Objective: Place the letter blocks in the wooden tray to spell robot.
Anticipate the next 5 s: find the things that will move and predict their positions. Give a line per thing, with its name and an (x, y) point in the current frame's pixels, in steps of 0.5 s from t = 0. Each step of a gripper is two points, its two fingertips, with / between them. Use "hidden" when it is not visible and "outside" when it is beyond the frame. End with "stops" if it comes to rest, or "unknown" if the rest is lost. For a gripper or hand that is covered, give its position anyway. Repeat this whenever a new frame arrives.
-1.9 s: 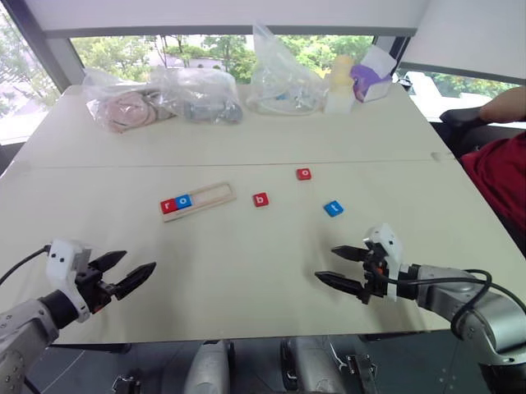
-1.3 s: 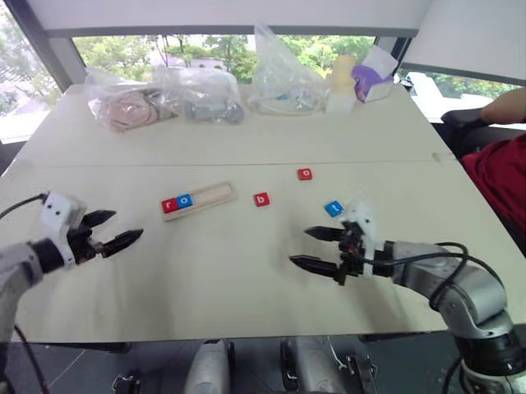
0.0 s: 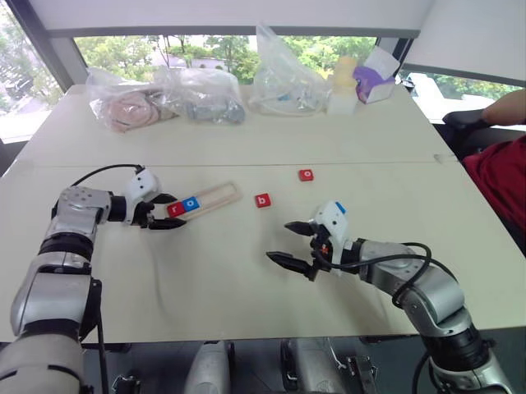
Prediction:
wooden tray: (205, 203) (212, 213) (221, 226) (225, 234) stops
red letter r block: (176, 209) (183, 217) (191, 227) (195, 232) (192, 231) (192, 231) (192, 231) hidden (193, 231) (194, 231) hidden
blue letter o block: (191, 204) (199, 213) (209, 225) (213, 231) (209, 231) stops
red letter b block: (262, 200) (262, 200) (261, 200) (259, 200) (254, 200) (253, 200) (261, 204) (312, 223) (333, 231) stops
left gripper: (178, 199)/(187, 222) (188, 206)/(193, 232) (199, 214)/(199, 244) (197, 216)/(197, 247) (160, 199)/(170, 228) (157, 183)/(183, 208) (177, 203)/(197, 231) (215, 210)/(231, 242) (227, 213)/(239, 245) (227, 217)/(239, 251) (234, 222)/(244, 258)
right gripper: (284, 226)/(265, 253) (294, 219)/(274, 245) (304, 213)/(283, 237) (304, 206)/(281, 227) (279, 188)/(256, 201) (253, 190)/(240, 206) (259, 196)/(253, 209) (314, 216)/(303, 224) (336, 224)/(323, 230) (348, 220)/(329, 231) (353, 225)/(339, 243)

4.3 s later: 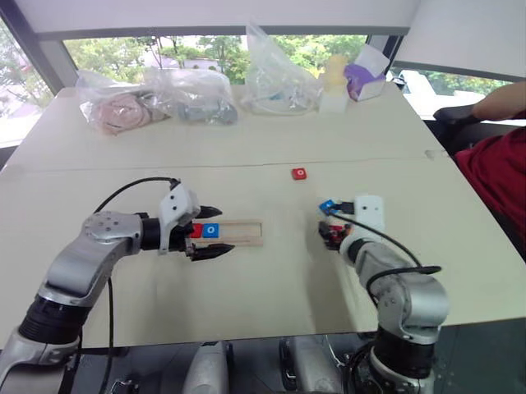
red letter b block: (334, 231) (333, 232) (332, 233) (331, 235) (261, 219) (223, 223) (224, 230) stops
left gripper: (223, 213)/(235, 245) (234, 222)/(244, 259) (234, 222)/(244, 258) (234, 222)/(244, 258) (195, 219)/(209, 251) (165, 218)/(183, 246) (165, 218)/(185, 246) (170, 219)/(190, 246) (171, 217)/(191, 244) (206, 205)/(226, 234) (235, 200)/(253, 232)
right gripper: (341, 217)/(320, 222) (359, 225)/(343, 244) (345, 226)/(334, 243) (330, 226)/(325, 242) (261, 210)/(255, 227) (223, 214)/(218, 231) (223, 221)/(219, 239) (223, 221)/(218, 239) (226, 203)/(221, 232) (285, 190)/(269, 209) (331, 195)/(307, 201)

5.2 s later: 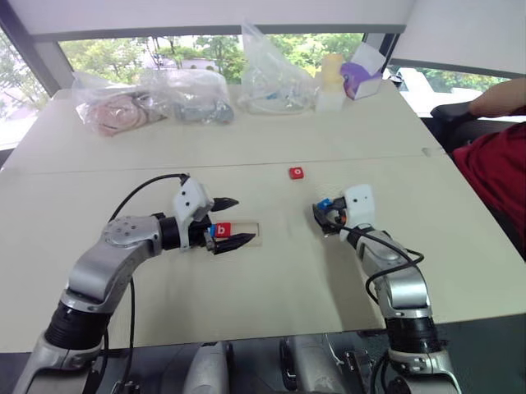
red letter o block: (296, 173) (295, 172) (295, 172) (310, 215) (310, 236) (309, 238) (310, 238) (303, 235) (279, 225) (251, 219) (240, 227)
left gripper: (239, 202)/(256, 234) (229, 193)/(248, 224) (215, 183)/(238, 211) (240, 206)/(256, 240) (240, 209)/(255, 241) (230, 211)/(241, 248) (227, 216)/(235, 256) (219, 215)/(230, 253) (190, 215)/(202, 248) (169, 221)/(184, 253) (168, 222)/(183, 254)
right gripper: (336, 199)/(312, 204) (314, 177)/(296, 184) (296, 166)/(288, 176) (311, 206)/(301, 215) (319, 221)/(294, 228) (322, 210)/(308, 236) (317, 224)/(317, 260) (303, 225)/(305, 253) (282, 217)/(280, 235) (254, 210)/(251, 228) (244, 218)/(241, 237)

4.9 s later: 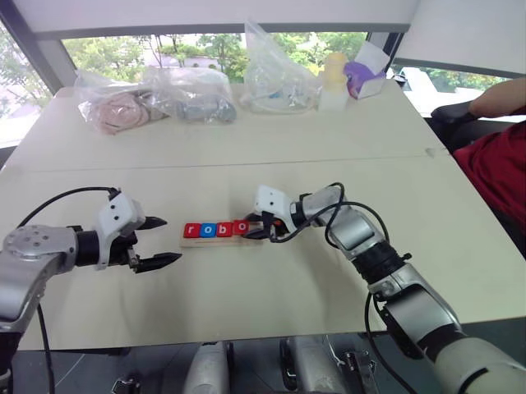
blue letter t block: hidden hidden hidden hidden hidden hidden (330, 208) (330, 208) (334, 205) (327, 225) (324, 236)
left gripper: (168, 222)/(182, 254) (169, 222)/(184, 254) (170, 222)/(185, 253) (171, 220)/(187, 252) (172, 221)/(188, 252) (186, 212)/(203, 243) (234, 204)/(249, 236) (241, 205)/(255, 237) (241, 208)/(253, 241) (240, 211)/(252, 243) (229, 212)/(241, 245)
right gripper: (244, 218)/(242, 236) (241, 215)/(238, 240) (238, 211)/(235, 244) (235, 213)/(231, 246) (234, 220)/(229, 254) (248, 192)/(237, 223) (320, 192)/(298, 202) (340, 200)/(316, 208) (340, 201)/(324, 207) (327, 216)/(308, 224) (322, 223)/(305, 237)

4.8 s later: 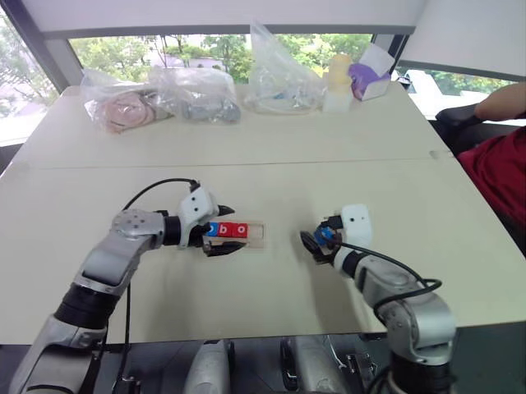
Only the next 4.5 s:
blue letter t block: (324, 236) (324, 236) (325, 236) (298, 223) (271, 221) (259, 225) (253, 231) stops
left gripper: (235, 211)/(247, 243) (220, 215)/(233, 248) (205, 218)/(219, 254) (193, 220)/(206, 255) (193, 216)/(206, 250) (194, 216)/(208, 250) stops
right gripper: (322, 222)/(300, 231) (321, 223)/(312, 245) (319, 224)/(325, 259) (298, 213)/(298, 234) (272, 212)/(269, 230) (260, 216)/(256, 234) (253, 221)/(249, 239) (251, 213)/(246, 240) (255, 207)/(249, 240) (260, 205)/(252, 238)

